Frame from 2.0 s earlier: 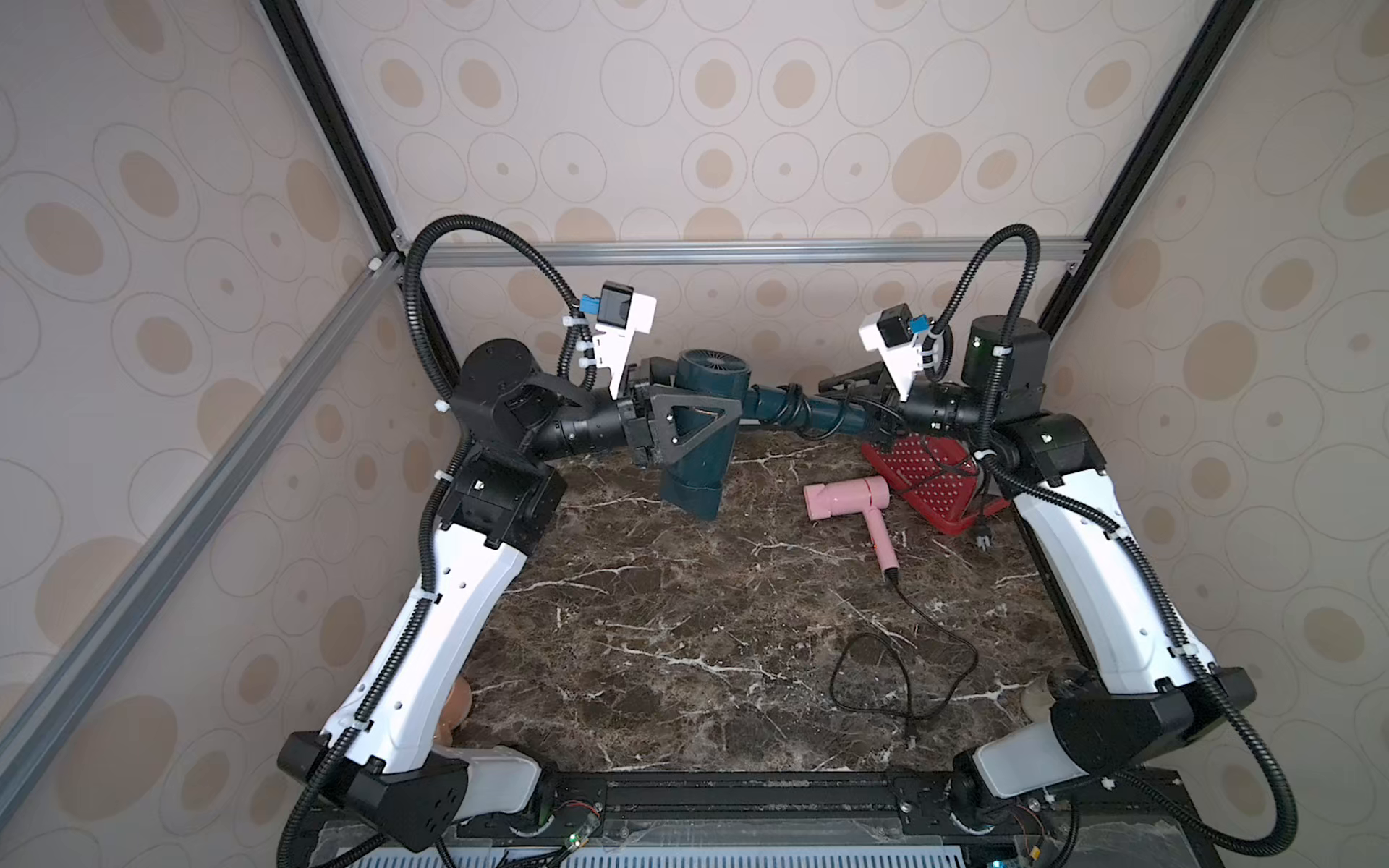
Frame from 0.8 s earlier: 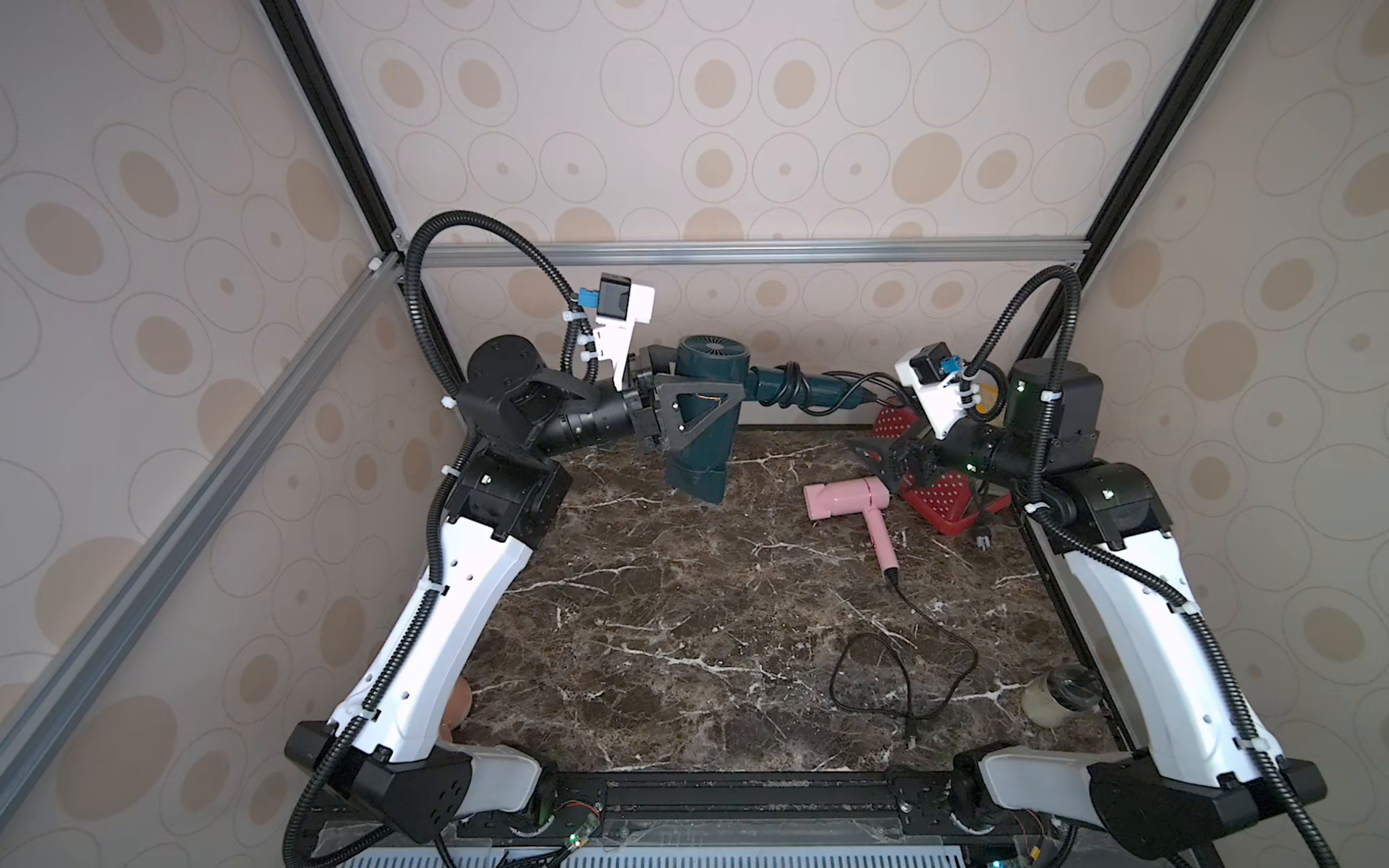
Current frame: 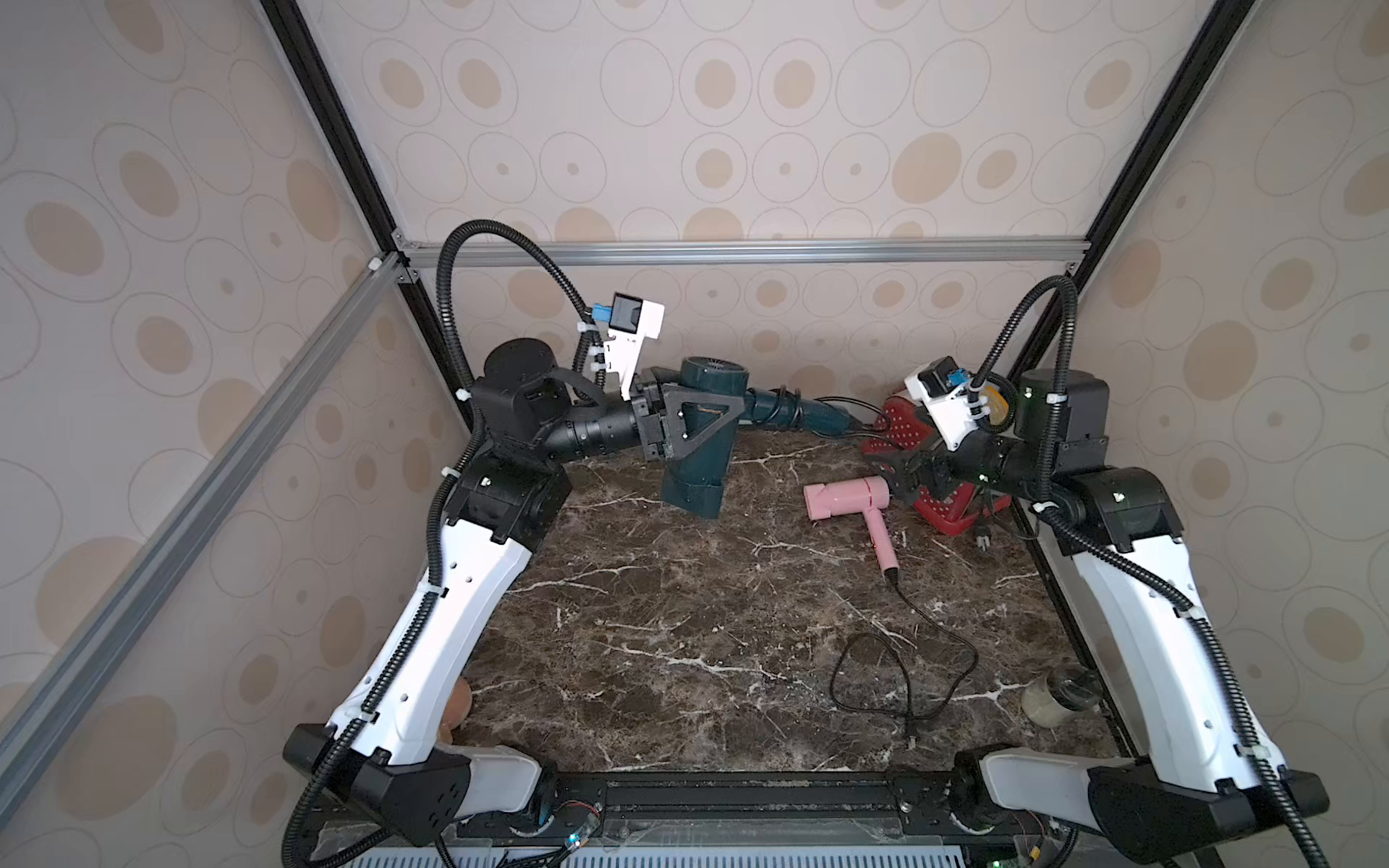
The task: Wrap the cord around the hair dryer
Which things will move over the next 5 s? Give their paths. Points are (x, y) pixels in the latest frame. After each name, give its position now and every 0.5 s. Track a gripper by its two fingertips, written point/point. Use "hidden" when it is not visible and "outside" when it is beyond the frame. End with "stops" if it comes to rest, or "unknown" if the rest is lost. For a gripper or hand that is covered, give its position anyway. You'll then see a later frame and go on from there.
dark teal hair dryer: (742, 427) (736, 438) (746, 405) (755, 371) (760, 365) (760, 360) (765, 344) (762, 341) (738, 421) (738, 462) (739, 493)
left gripper: (744, 404)/(734, 412) (747, 410)/(736, 419) (749, 377)/(738, 386) (751, 343)/(740, 354) (753, 334)/(742, 345) (753, 330)/(742, 343) (751, 316)/(740, 329) (751, 315)/(739, 326) (751, 395)/(736, 399) (753, 438)/(740, 440) (757, 472)/(744, 472)
right gripper: (864, 456)/(872, 477) (875, 445)/(883, 469) (857, 427)/(866, 451) (839, 409)/(848, 433) (840, 421)/(849, 441) (849, 410)/(857, 430) (820, 392)/(829, 409) (789, 433)/(796, 447) (771, 468)/(780, 479) (796, 453)/(803, 464) (812, 442)/(819, 453)

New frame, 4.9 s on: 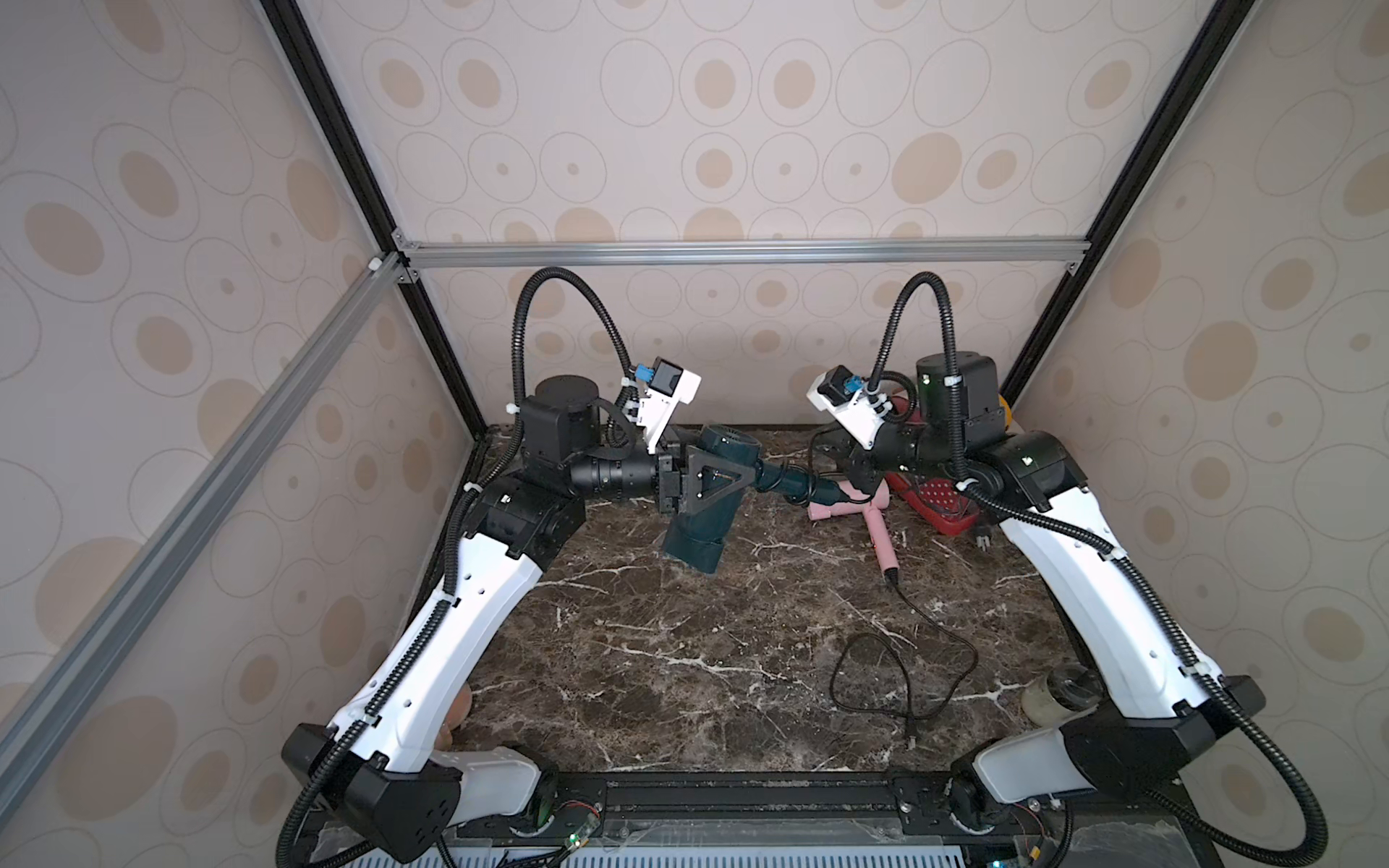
dark teal hair dryer: (738, 495) (744, 488) (753, 508) (748, 500) (748, 485) (740, 481) (735, 489) (737, 489) (747, 477) (758, 463) (759, 454)
left gripper: (755, 473)/(742, 473) (762, 467)/(749, 467) (766, 477)/(753, 475) (757, 468)/(745, 467) (753, 450)/(742, 451) (748, 448)/(737, 451) (747, 459)/(736, 461) (749, 457)/(738, 459) (753, 442)/(742, 445) (757, 425)/(746, 429) (756, 415)/(745, 421)
right gripper: (816, 441)/(823, 451) (796, 447)/(803, 458) (803, 482)/(810, 490) (808, 482)/(814, 490) (815, 479)/(821, 489) (818, 480)/(825, 491) (822, 487)/(829, 497) (822, 484)/(829, 494) (830, 477)/(836, 488) (851, 474)/(858, 485) (868, 468)/(875, 479)

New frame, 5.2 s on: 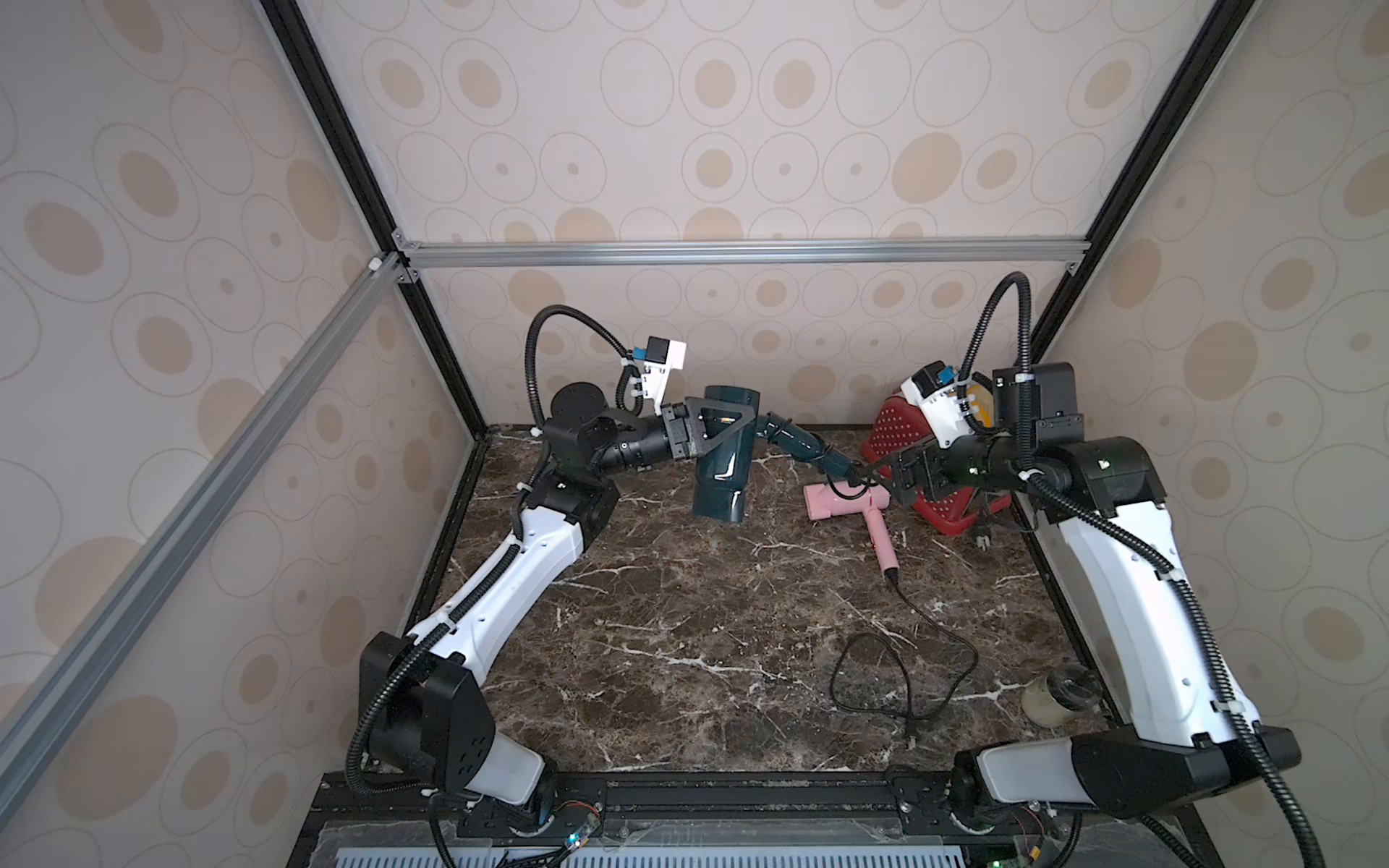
dark teal hair dryer: (757, 451) (756, 450) (755, 448) (754, 445) (751, 441) (736, 421) (714, 425) (698, 469) (683, 520) (672, 542) (662, 547)
left gripper: (755, 412)/(744, 419) (754, 411)/(744, 418) (755, 410)/(744, 417) (756, 407)/(745, 413) (757, 401)/(747, 408) (738, 380)/(729, 388) (720, 384)/(711, 393) (700, 429)/(692, 437) (681, 482)/(672, 489) (668, 503)/(659, 512) (655, 502)/(646, 515)
right gripper: (872, 464)/(879, 475) (852, 460)/(860, 475) (821, 460)/(830, 477) (796, 465)/(805, 478) (777, 469)/(786, 480) (751, 445)/(760, 456) (731, 454)/(740, 465) (712, 492)/(721, 502) (693, 534)/(702, 543) (680, 554)/(689, 562) (673, 559)/(682, 568)

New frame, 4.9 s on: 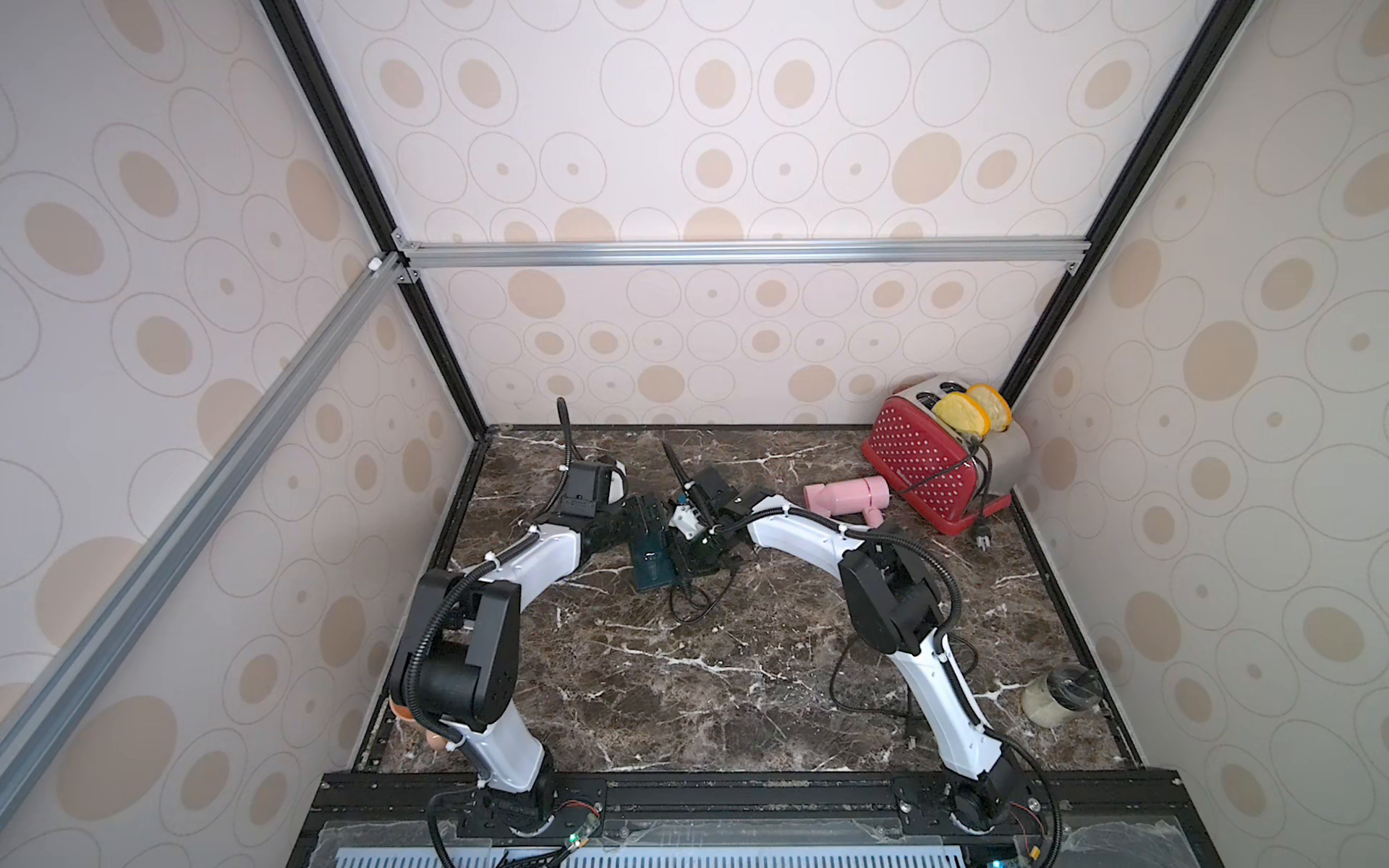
pink hair dryer: (857, 512) (857, 512) (857, 512) (857, 512) (857, 512) (857, 512) (857, 512) (857, 512) (855, 510) (851, 512) (799, 480)
left gripper: (660, 503)/(651, 514) (638, 497)/(627, 519) (617, 476)/(614, 505) (601, 454)/(606, 484) (603, 457)/(609, 487) (613, 462)/(617, 493) (655, 482)/(653, 508) (671, 486)/(664, 510) (675, 486)/(669, 510) (675, 482)/(669, 506) (708, 445)/(699, 460)
right gripper: (675, 558)/(684, 566) (666, 564)/(677, 573) (661, 552)/(672, 560) (658, 546)/(672, 555) (671, 546)/(691, 554) (730, 520)/(748, 527) (849, 512)/(868, 521) (868, 534)/(894, 536) (864, 542)/(885, 545) (862, 545)/(881, 547) (836, 532)/(851, 523)

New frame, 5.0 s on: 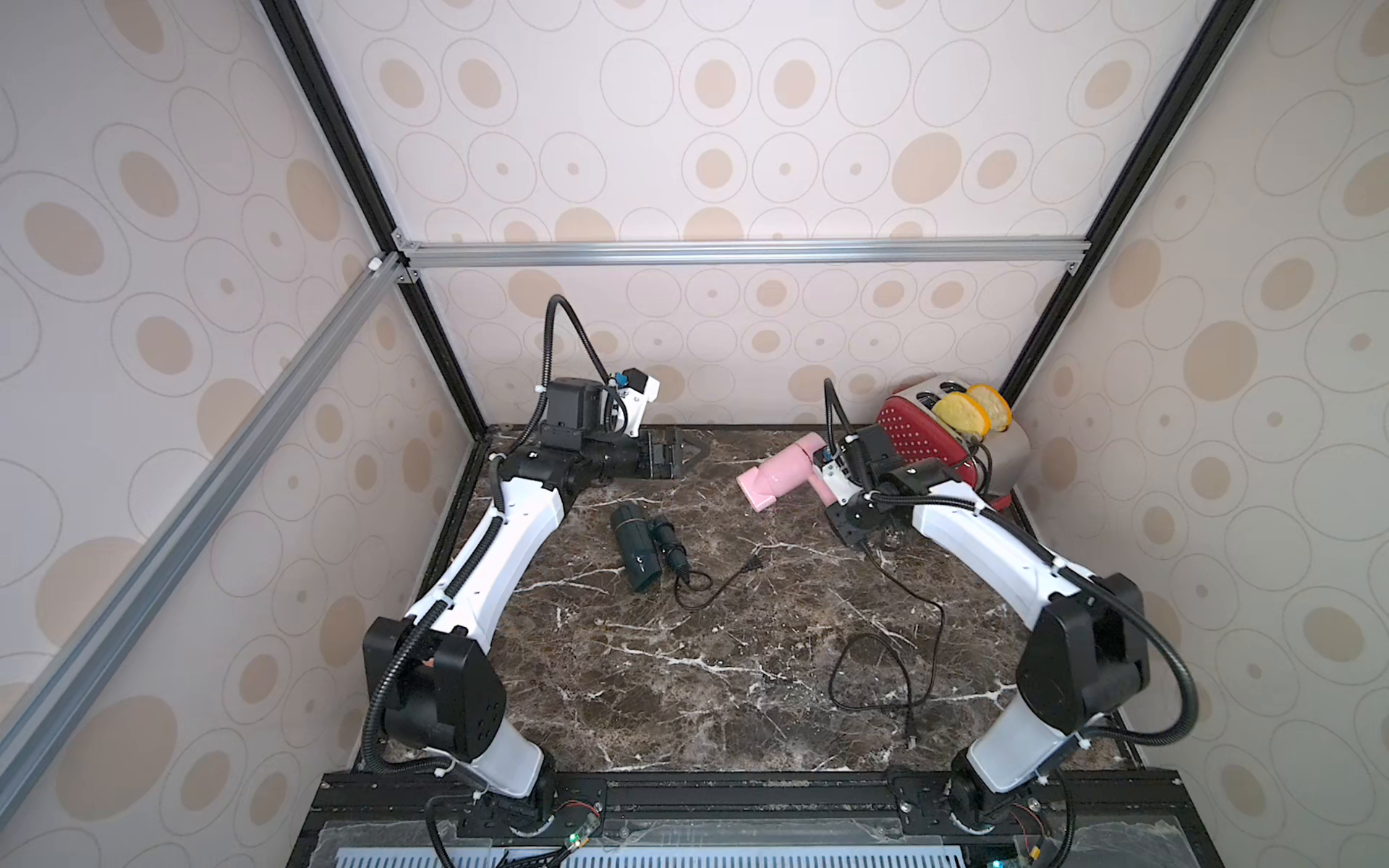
pink hair dryer: (799, 480) (766, 478) (739, 477) (732, 477) (725, 477) (724, 470) (715, 445) (717, 422) stops
left gripper: (708, 445)/(699, 460) (720, 457)/(708, 465) (729, 468)/(717, 469) (730, 474)/(719, 472) (731, 480)/(721, 475) (731, 472)/(720, 467) (718, 453)/(708, 449) (718, 433)/(707, 431) stops
right gripper: (836, 532)/(851, 523) (821, 521)/(833, 509) (808, 512)/(817, 496) (801, 509)/(810, 493) (794, 506)/(803, 490) (800, 506)/(813, 492) (844, 516)/(859, 528) (824, 557)/(840, 572) (816, 545)/(834, 561) (811, 536)/(828, 553) (801, 527)/(818, 544)

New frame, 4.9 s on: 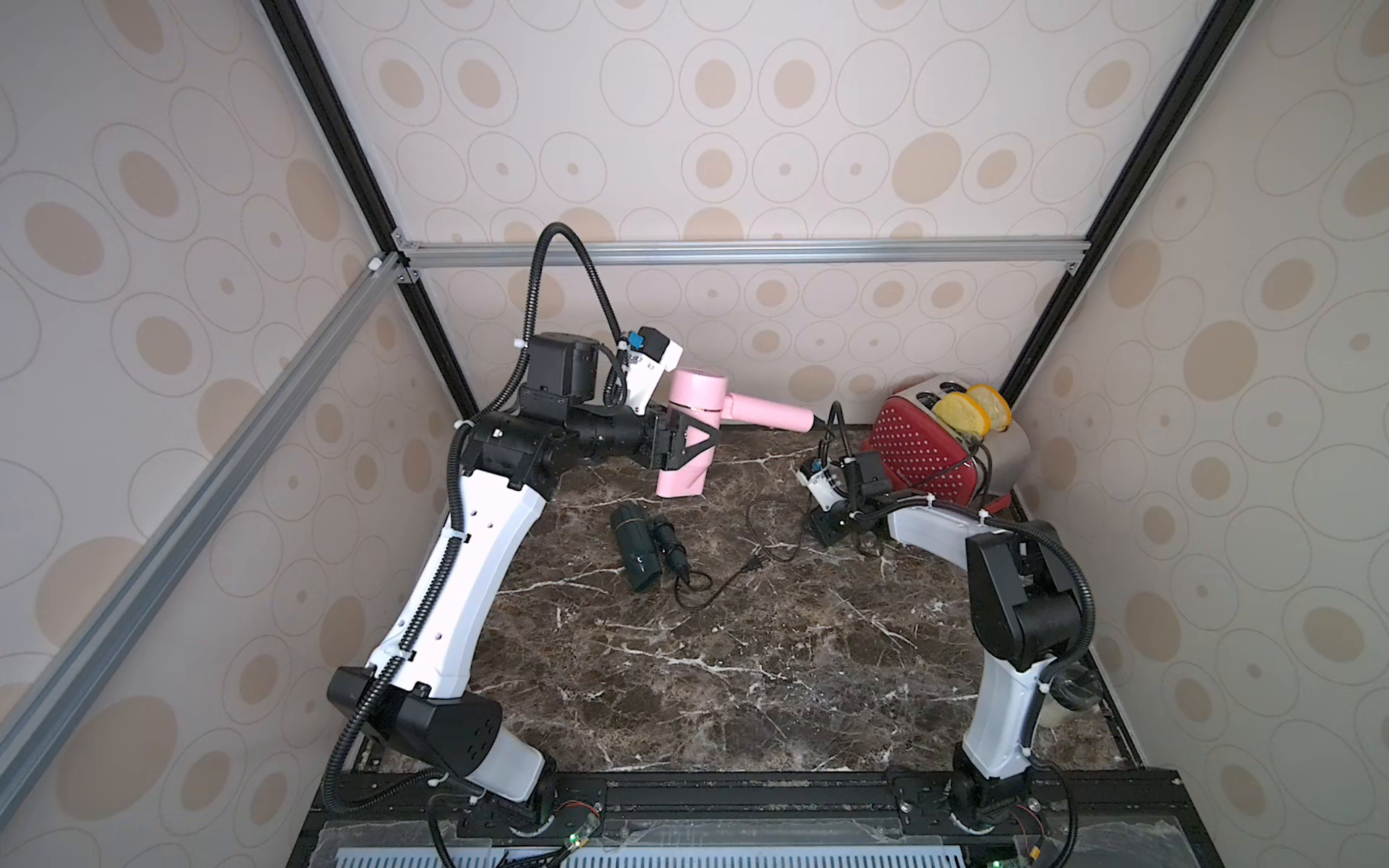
pink hair dryer: (718, 423) (716, 430) (702, 425) (694, 422) (679, 416) (680, 414) (682, 414) (681, 413) (673, 410) (641, 368) (703, 443)
left gripper: (721, 436)/(710, 434) (719, 441)/(708, 439) (708, 438)/(697, 436) (700, 435)/(690, 433) (686, 429)/(677, 427) (688, 427)/(678, 425) (691, 427)/(680, 425) (690, 426)/(679, 424) (682, 421)/(673, 419) (654, 382)/(646, 380) (712, 455)/(702, 449)
right gripper: (803, 527)/(820, 545) (799, 529)/(817, 547) (805, 539)/(825, 556) (807, 542)/(826, 560) (811, 548)/(830, 566) (817, 554)/(832, 571) (820, 555)/(833, 572) (821, 553)/(833, 568) (831, 553)/(840, 564) (848, 538)/(855, 547) (862, 424)/(867, 433)

